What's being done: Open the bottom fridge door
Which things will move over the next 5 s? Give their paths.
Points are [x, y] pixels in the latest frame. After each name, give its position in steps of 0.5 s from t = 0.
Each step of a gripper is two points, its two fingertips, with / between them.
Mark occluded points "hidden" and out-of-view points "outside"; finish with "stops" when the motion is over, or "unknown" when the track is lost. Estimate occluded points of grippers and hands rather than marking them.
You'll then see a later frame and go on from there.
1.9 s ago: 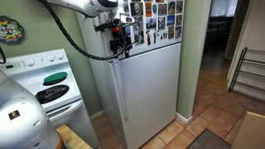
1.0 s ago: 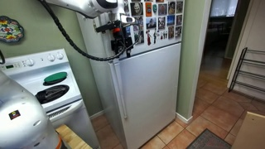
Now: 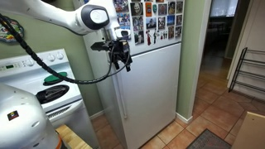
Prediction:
white lower fridge door: [149, 93] [149, 93] [149, 93] [149, 93] [149, 93] [149, 93] [149, 93] [149, 93] [150, 94] [152, 96] [153, 97]
gripper: [129, 71]/[119, 69] [130, 75]/[119, 72] [128, 80]/[117, 74] [125, 76]/[113, 71] [123, 74]/[111, 71] [121, 73]/[114, 72] [121, 73]/[115, 73] [121, 74]/[116, 73] [124, 77]/[118, 76] [133, 84]/[127, 82] [134, 83]/[126, 82]

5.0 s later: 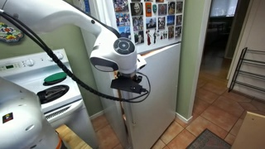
white lower fridge door: [153, 97] [153, 97] [153, 97] [156, 99] [157, 100] [158, 101] [159, 102] stops
gripper: [134, 83]/[126, 82] [140, 82]/[126, 80] [142, 85]/[129, 83] [151, 90]/[138, 86] [154, 92]/[141, 87] [153, 92]/[139, 87] [161, 94]/[145, 89] [163, 96]/[146, 93] [167, 97]/[149, 95] [168, 102]/[149, 103] [176, 112]/[153, 112]

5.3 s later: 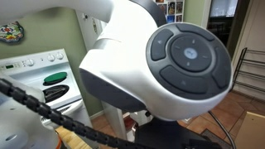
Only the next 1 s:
gripper: [171, 111]/[147, 109] [164, 104]/[139, 102] [165, 103]/[140, 101]

